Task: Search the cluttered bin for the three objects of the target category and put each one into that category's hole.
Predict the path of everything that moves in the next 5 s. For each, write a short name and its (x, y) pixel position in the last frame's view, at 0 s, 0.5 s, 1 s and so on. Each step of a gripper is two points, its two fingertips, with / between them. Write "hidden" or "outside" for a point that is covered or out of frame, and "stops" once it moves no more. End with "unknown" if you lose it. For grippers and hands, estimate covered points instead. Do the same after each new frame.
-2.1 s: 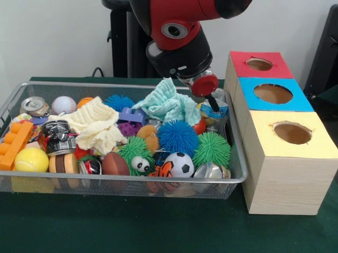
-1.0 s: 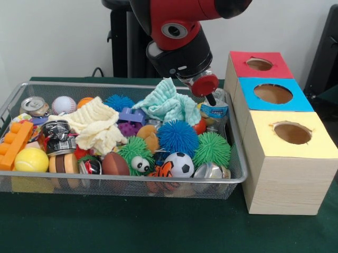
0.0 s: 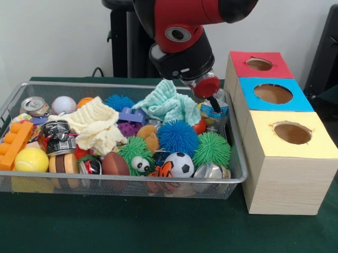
gripper: (211, 96)/(219, 107) (212, 98)/(219, 109) (209, 101)/(216, 112) (210, 104)/(213, 108) (211, 106)/(211, 106) (211, 106)/(211, 106) (224, 88)/(224, 88) (221, 73)/(221, 73) (211, 86)/(211, 86) (209, 90)/(209, 90) (208, 92)/(208, 92)

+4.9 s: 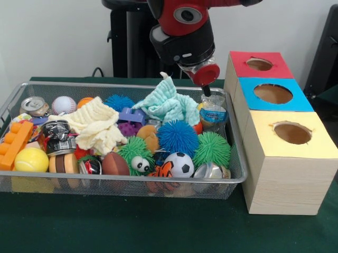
gripper: (208, 92)/(208, 92) (209, 96)/(209, 96) (208, 98)/(208, 98) (206, 100)/(206, 100) (206, 104)/(206, 104) (209, 105)/(209, 106) (206, 100)/(212, 111) (207, 100)/(213, 111) (209, 103)/(215, 113) (207, 105)/(212, 116) (206, 105)/(212, 116)

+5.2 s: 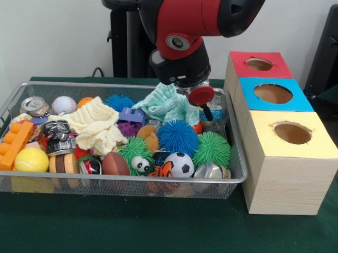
gripper: (205, 105)/(211, 117) (201, 110)/(203, 115) (202, 114)/(202, 114) (201, 114)/(201, 114) (199, 108)/(204, 119) (200, 107)/(205, 119) (209, 105)/(214, 116) (215, 103)/(221, 114) (223, 101)/(230, 112) (221, 99)/(229, 109) (214, 95)/(223, 106)

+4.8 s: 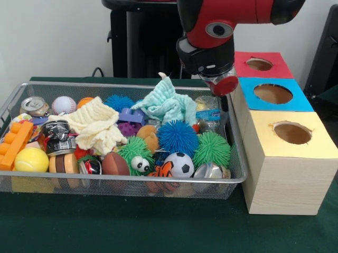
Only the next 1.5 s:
crushed plastic bottle with blue label: (208, 114) (203, 112) (200, 111) (199, 110)
gripper: (217, 96)/(226, 107) (207, 93)/(215, 104) (198, 91)/(206, 103) (195, 91)/(203, 102)

